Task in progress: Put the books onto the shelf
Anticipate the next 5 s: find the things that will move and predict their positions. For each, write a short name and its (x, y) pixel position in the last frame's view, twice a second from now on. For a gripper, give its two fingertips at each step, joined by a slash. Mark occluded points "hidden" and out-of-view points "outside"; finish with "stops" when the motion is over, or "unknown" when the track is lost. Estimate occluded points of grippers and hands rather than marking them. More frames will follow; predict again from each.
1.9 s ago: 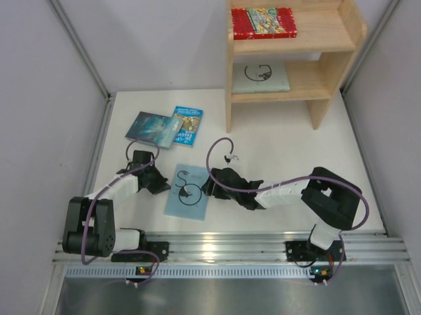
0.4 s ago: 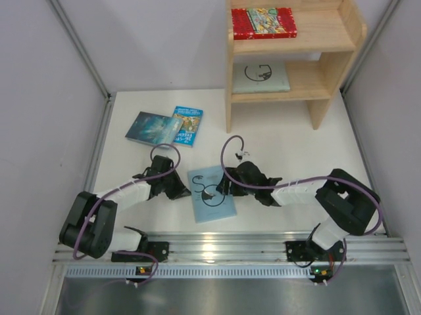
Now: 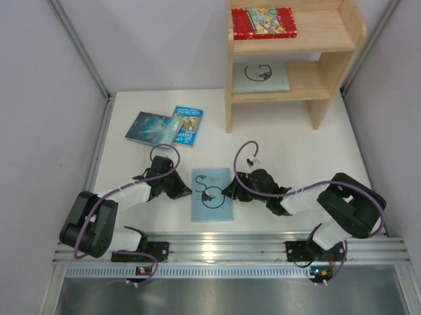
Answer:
light blue book with line drawing: (212, 195) (209, 195) (215, 190) (238, 161) (262, 131) (276, 103) (282, 80) (275, 73) (270, 71) (267, 74) (264, 77)
robot's left gripper: (192, 193)/(192, 193) (191, 188)/(191, 188) (198, 198)/(198, 198) (196, 198)/(196, 198) (179, 151)/(197, 140) (183, 166)/(200, 155) (183, 167)/(198, 157) stops
robot's right gripper: (221, 191)/(228, 192) (219, 193)/(225, 194) (216, 182)/(220, 183) (223, 185)/(224, 185) (264, 142)/(265, 143) (290, 96)/(290, 97) (286, 83)/(286, 84) (280, 71)/(281, 72) (270, 71)/(271, 72) (267, 77)/(267, 79) (262, 85)/(262, 87)

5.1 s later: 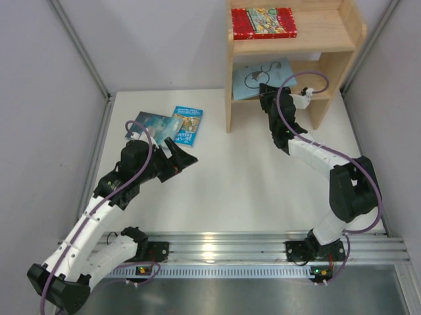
robot's right gripper: (261, 85)/(262, 87) (259, 79)/(259, 81) (254, 72)/(256, 83) (251, 74)/(255, 87) (250, 78)/(255, 91) (248, 80)/(255, 92) (256, 94)/(258, 97) (260, 93)/(260, 93) (257, 96)/(257, 96) (256, 93)/(256, 93) (255, 92)/(255, 92)

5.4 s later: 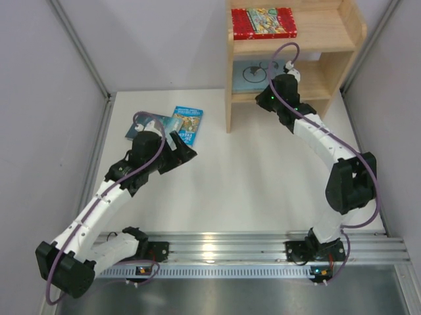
dark teal book: (155, 130) (155, 130) (155, 130) (155, 130) (155, 130) (156, 131) (157, 132) (165, 142) (174, 149) (189, 161) (207, 173)
robot's left gripper: (177, 162)/(195, 152) (146, 155)/(156, 137) (154, 163)/(158, 146) (158, 151)/(156, 138) (159, 145)/(156, 134) (158, 143)/(157, 140) (159, 144)/(158, 140) (167, 160)/(167, 156) (171, 166)/(171, 162) (174, 174)/(175, 171) (193, 187)/(194, 185)
robot's right gripper: (257, 98)/(257, 98) (252, 116)/(263, 122) (248, 129)/(263, 137) (251, 133)/(266, 140) (253, 134)/(268, 141) (253, 134)/(269, 140) (251, 141)/(268, 145) (239, 151)/(255, 153) (230, 169)/(245, 171) (223, 170)/(234, 171) (222, 162)/(230, 160)

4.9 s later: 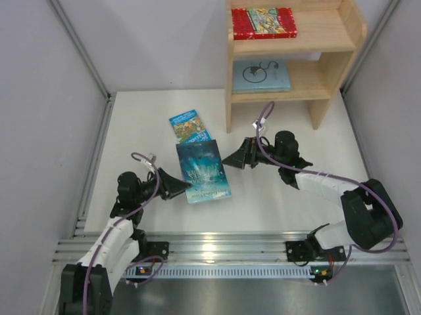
dark teal book: (203, 171) (210, 172) (212, 170) (213, 167) (232, 149) (268, 126) (289, 101) (286, 91) (282, 80) (276, 74) (269, 71)
robot's left gripper: (190, 185)/(191, 183) (194, 185)/(195, 184) (196, 183)/(197, 182) (197, 181)/(198, 180) (189, 161)/(195, 158) (180, 154)/(189, 150) (175, 148)/(185, 144) (175, 148)/(185, 143) (176, 149)/(186, 144) (179, 146)/(188, 142) (179, 144)/(189, 140)
robot's right gripper: (223, 161)/(231, 158) (224, 170)/(230, 169) (223, 167)/(225, 168) (226, 165)/(226, 166) (249, 147)/(248, 148) (285, 130)/(285, 132) (301, 106)/(300, 109) (293, 91)/(293, 94) (287, 83)/(287, 87) (280, 76)/(281, 79) (270, 69)/(270, 72)

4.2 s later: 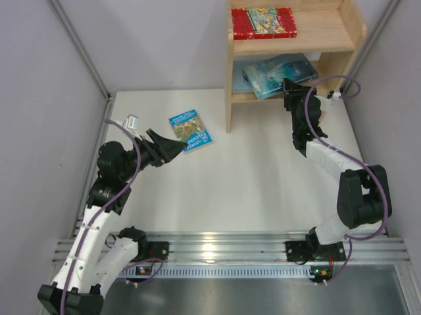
dark teal book: (280, 75) (273, 73) (265, 70) (264, 70) stops
robot's left gripper: (177, 147)/(186, 143) (179, 146)/(188, 142) (180, 144)/(189, 140) (180, 143)/(189, 140) (180, 142)/(189, 138) (181, 144)/(190, 140) (181, 144)/(190, 140) (181, 146)/(190, 141) (181, 147)/(190, 142) (180, 141)/(191, 135) (177, 141)/(189, 133)
robot's right gripper: (285, 80)/(285, 84) (277, 70)/(277, 74) (266, 70)/(267, 74) (263, 72)/(263, 75) (260, 74)/(260, 78) (252, 74)/(253, 81) (247, 75)/(248, 86) (244, 75)/(246, 87) (248, 75)/(248, 95) (269, 91)/(269, 91) (261, 94)/(261, 94)

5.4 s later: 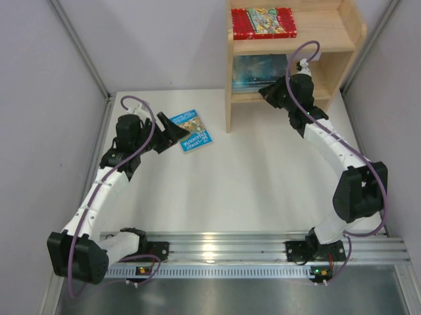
small bright blue illustrated book: (191, 131) (191, 131) (191, 131) (191, 131) (191, 131) (191, 131) (191, 131) (191, 131) (204, 142) (207, 146) (202, 147)
robot's left gripper: (177, 140)/(188, 132) (176, 139)/(187, 131) (175, 139)/(187, 131) (176, 138)/(187, 129) (176, 137)/(187, 129) (171, 135)/(182, 126) (146, 121)/(157, 110) (156, 113)/(167, 106) (181, 127)/(192, 123) (186, 153)/(198, 150) (167, 152)/(174, 148)
robot's right gripper: (260, 90)/(260, 90) (260, 87)/(260, 87) (260, 84)/(260, 84) (260, 83)/(260, 83) (260, 82)/(260, 82) (259, 86)/(259, 86) (271, 119)/(287, 127) (261, 141)/(276, 146) (251, 143)/(265, 146) (243, 145)/(254, 150) (216, 151)/(224, 153)

